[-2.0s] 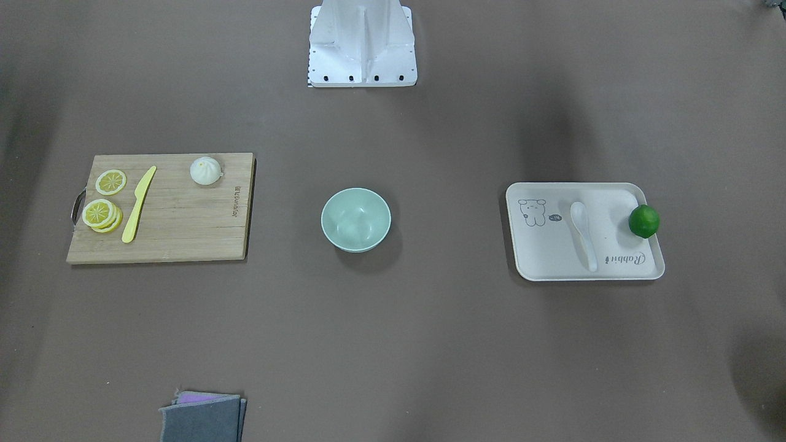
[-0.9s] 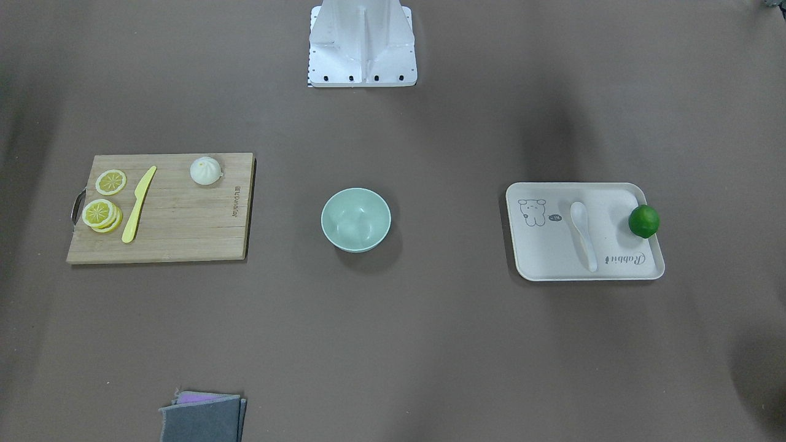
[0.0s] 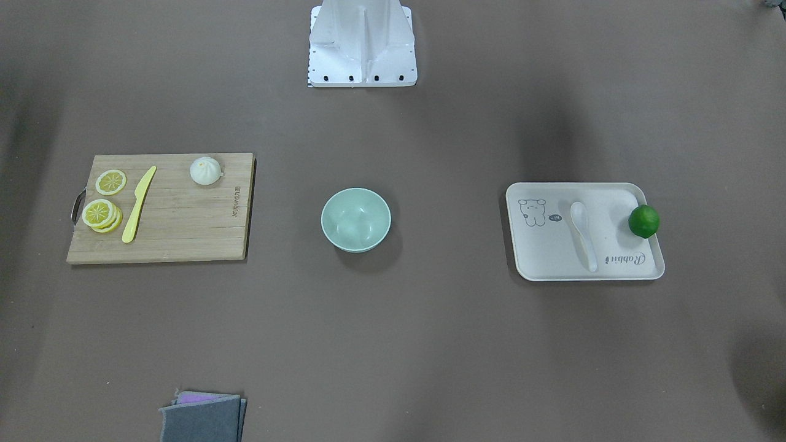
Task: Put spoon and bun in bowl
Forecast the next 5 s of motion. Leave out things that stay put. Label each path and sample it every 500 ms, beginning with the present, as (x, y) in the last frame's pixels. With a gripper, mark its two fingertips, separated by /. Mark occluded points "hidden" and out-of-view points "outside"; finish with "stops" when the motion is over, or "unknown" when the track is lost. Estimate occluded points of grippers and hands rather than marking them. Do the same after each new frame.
white ceramic spoon: (583, 233) (583, 233) (583, 233) (583, 233) (583, 233) (583, 233) (583, 233) (584, 234) (582, 234) (574, 230) (566, 227)
robot's left gripper: outside outside outside (739, 232)/(683, 221) (639, 270)/(589, 265) (623, 279)/(578, 276) (621, 259)/(579, 256) (594, 249)/(563, 245) (586, 246)/(578, 245) (586, 233)/(578, 232) (565, 231)/(555, 230)
robot's right gripper: outside outside outside outside outside outside outside outside outside (3, 157)/outside (138, 176)/(89, 185)

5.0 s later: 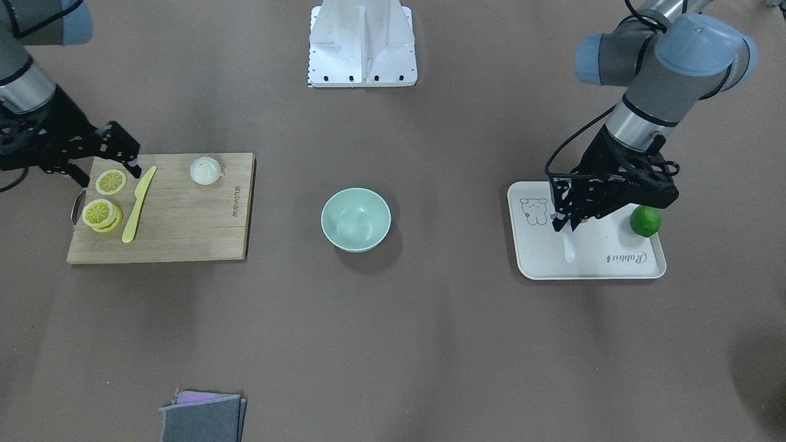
white ceramic spoon: (566, 227) (488, 222) (409, 217) (374, 223) (355, 233) (353, 240) (353, 239) (353, 237) stops
white steamed bun: (205, 171) (205, 171) (205, 171) (207, 175) (209, 180) (223, 185) (260, 190) (301, 196) (343, 201) (343, 212) (344, 223)
robot's left gripper: (565, 231)/(555, 230) (500, 235)/(491, 234) (397, 221)/(387, 219) (375, 222)/(366, 221) (355, 237)/(346, 236) (354, 240)/(343, 238) (389, 229)/(349, 220) (536, 249)/(486, 231) (704, 251)/(644, 232) (724, 248)/(665, 229) (728, 248)/(669, 231)
robot's right gripper: (138, 176)/(89, 185) (214, 166)/(170, 171) (228, 164)/(188, 168) (216, 172)/(196, 174) (214, 179)/(206, 180) (227, 183)/(221, 184) (243, 185)/(237, 185) (302, 194)/(296, 195) (346, 200)/(340, 200) (367, 197)/(339, 202) (376, 198)/(329, 208)

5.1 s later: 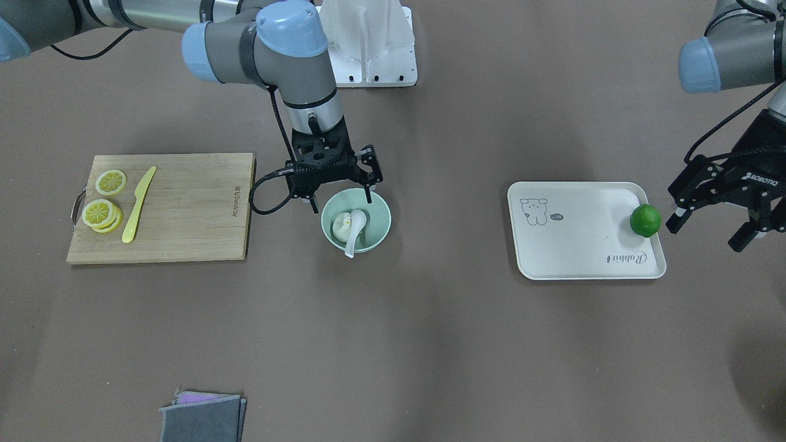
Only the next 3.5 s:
robot's left gripper: (731, 248)/(672, 231) (768, 235)/(712, 221) outside outside outside outside outside outside
robot's right gripper: (366, 201)/(317, 210) (226, 189)/(168, 196) outside outside outside outside outside outside

